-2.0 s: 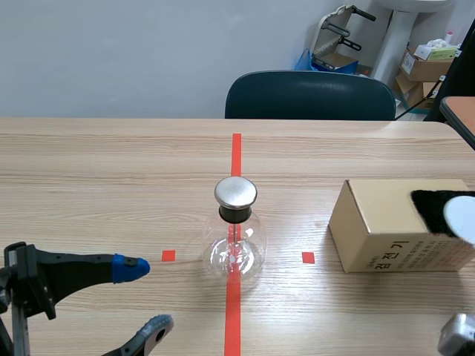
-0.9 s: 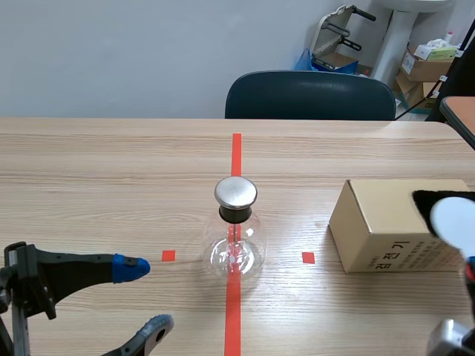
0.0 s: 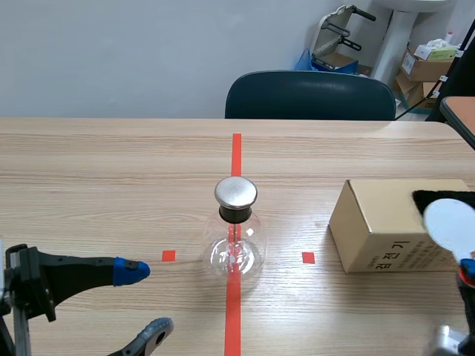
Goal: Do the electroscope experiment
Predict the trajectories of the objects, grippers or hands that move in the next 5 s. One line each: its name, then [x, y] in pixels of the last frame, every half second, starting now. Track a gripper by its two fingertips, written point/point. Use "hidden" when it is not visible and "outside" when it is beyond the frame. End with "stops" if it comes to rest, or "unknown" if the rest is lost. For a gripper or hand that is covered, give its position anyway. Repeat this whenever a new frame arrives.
white round paddle: [453, 228] [465, 226] [469, 223] [467, 222] [465, 203] [464, 127] [428, 102] [369, 120] [355, 139] [341, 158] [336, 168]
robot's left gripper: [149, 277]/[167, 319] [149, 278]/[167, 320] [149, 272]/[167, 314] [148, 266]/[167, 308] [157, 261]/[178, 301] [194, 264]/[194, 264] [192, 271]/[192, 271] [197, 266]/[197, 266] [188, 266]/[188, 266] [183, 270]/[183, 270] [184, 270]/[184, 270]
robot's right gripper: [467, 274]/[468, 273] outside outside [471, 274]/[472, 273] outside outside [429, 134]/[430, 133] [364, 154]/[365, 153] [344, 186]/[344, 185] [342, 195]/[342, 194] [339, 200]/[339, 200]

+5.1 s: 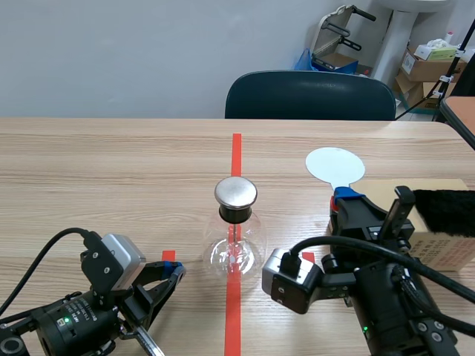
white round paddle: [335, 169] [335, 168] [335, 168] [335, 168] [335, 168] [335, 168] [336, 166] [332, 163] [299, 175] [265, 188] [243, 197]
robot's right gripper: [339, 202]/[339, 201] [339, 201]/[340, 201] [339, 201]/[340, 201] [339, 201]/[340, 201] [339, 201]/[340, 201] [339, 201]/[340, 201] [339, 201]/[340, 201] [346, 200]/[346, 199] [325, 208]/[325, 207] [274, 227]/[274, 226] [262, 234]/[262, 233]

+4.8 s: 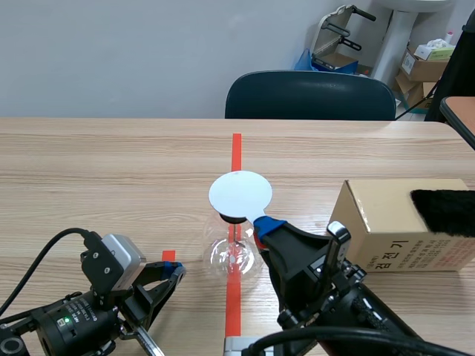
white round paddle: [243, 197] [243, 197] [278, 182] [360, 168] [352, 169] [278, 186] [243, 198] [239, 200] [279, 183] [337, 174] [385, 169]
robot's right gripper: [262, 234]/[262, 233] [262, 234]/[262, 233] [294, 218]/[294, 217] [362, 203]/[363, 202] [363, 203]/[363, 202] [286, 221]/[286, 220] [260, 236]/[260, 235] [260, 236]/[260, 235] [288, 220]/[288, 219] [362, 203]/[363, 202] [383, 203]/[384, 202]

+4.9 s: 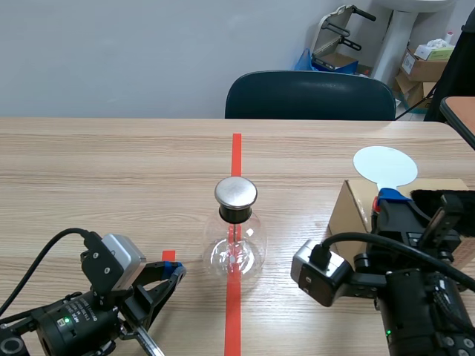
white round paddle: [385, 169] [385, 169] [385, 169] [357, 170] [323, 172] [267, 189] [243, 197] stops
robot's right gripper: [383, 203]/[384, 202] [383, 203]/[384, 202] [383, 203]/[384, 202] [383, 203]/[384, 202] [332, 207]/[332, 206] [275, 226]/[275, 226] [262, 235]/[262, 234] stops

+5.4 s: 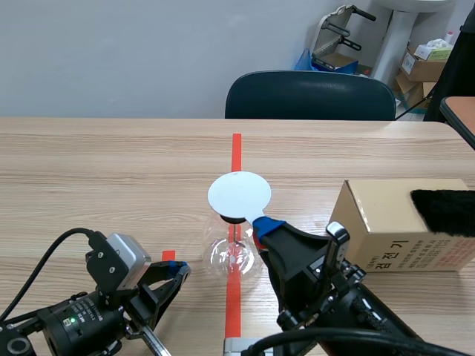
white round paddle: [241, 198] [245, 197] [248, 195] [322, 172] [377, 168] [340, 170] [272, 187] [247, 195] [244, 197] [274, 185] [344, 172]
robot's right gripper: [262, 234]/[262, 234] [262, 234]/[262, 234] [267, 231]/[267, 230] [329, 207]/[329, 206] [376, 203]/[376, 202] [344, 205]/[344, 204] [282, 223]/[282, 222] [264, 233]/[264, 232] [264, 233]/[264, 232] [277, 226]/[277, 225] [352, 204]/[352, 203]

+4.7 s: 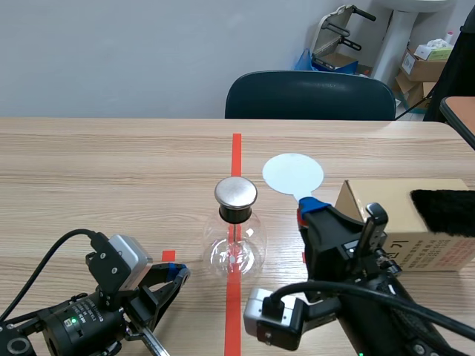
white round paddle: [294, 177] [377, 168] [367, 169] [281, 182] [237, 200] [233, 203] [234, 202] [274, 184] [348, 169] [362, 169] [370, 168]
robot's right gripper: [306, 213]/[306, 212] [376, 203]/[377, 202] [366, 203]/[366, 202] [293, 218]/[293, 217] [255, 239]/[255, 238] [254, 239]/[254, 239] [256, 239]/[256, 238] [290, 219]/[290, 218] [352, 204]/[353, 203] [370, 203]/[370, 202] [370, 203]/[370, 202]

